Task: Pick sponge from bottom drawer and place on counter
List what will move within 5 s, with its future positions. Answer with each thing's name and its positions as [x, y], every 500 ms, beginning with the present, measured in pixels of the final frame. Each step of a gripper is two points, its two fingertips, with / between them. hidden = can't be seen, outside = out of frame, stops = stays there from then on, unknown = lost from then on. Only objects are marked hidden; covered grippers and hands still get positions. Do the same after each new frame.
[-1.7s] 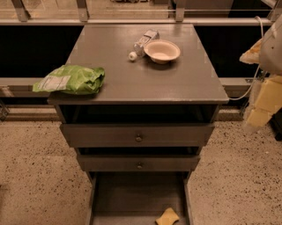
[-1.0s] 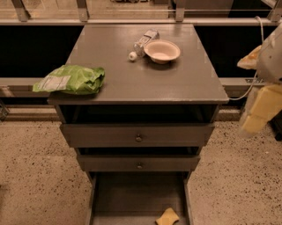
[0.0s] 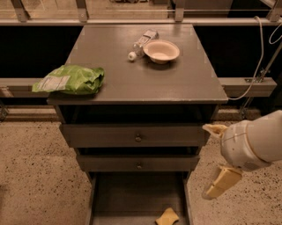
robot gripper with yellow fingers: [203, 127]/[205, 197] [193, 141]/[198, 207] [192, 159]/[197, 218] [192, 173]/[196, 223] [184, 174]/[191, 223] [174, 195]/[194, 223] [170, 201]/[190, 223] [168, 199]/[187, 223] [166, 197]/[184, 223] [165, 196]/[182, 223] [163, 201]/[178, 223]

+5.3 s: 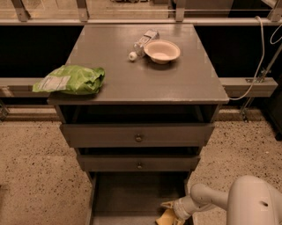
yellow sponge: [167, 218] [167, 218] [166, 217] [168, 217] [176, 215] [182, 209] [187, 196] [196, 171] [194, 146] [188, 110] [187, 81]
robot gripper with yellow fingers: [161, 205]/[175, 223] [162, 206]/[172, 223] [163, 208]/[170, 223] [166, 208]/[171, 223] [173, 206]/[179, 222] [180, 200]/[186, 217] [186, 187]/[193, 204] [197, 163]/[203, 181] [194, 138]/[203, 156] [185, 100]/[194, 121] [184, 69]/[191, 91]

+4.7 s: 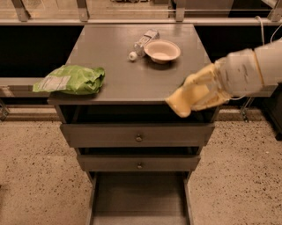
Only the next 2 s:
yellow sponge: [187, 97] [186, 72] [187, 63] [185, 62] [181, 64]
robot gripper with yellow fingers: [184, 84]/[192, 108] [184, 62]/[190, 83] [184, 53]/[188, 72] [184, 48]/[186, 71] [183, 38]/[185, 73]

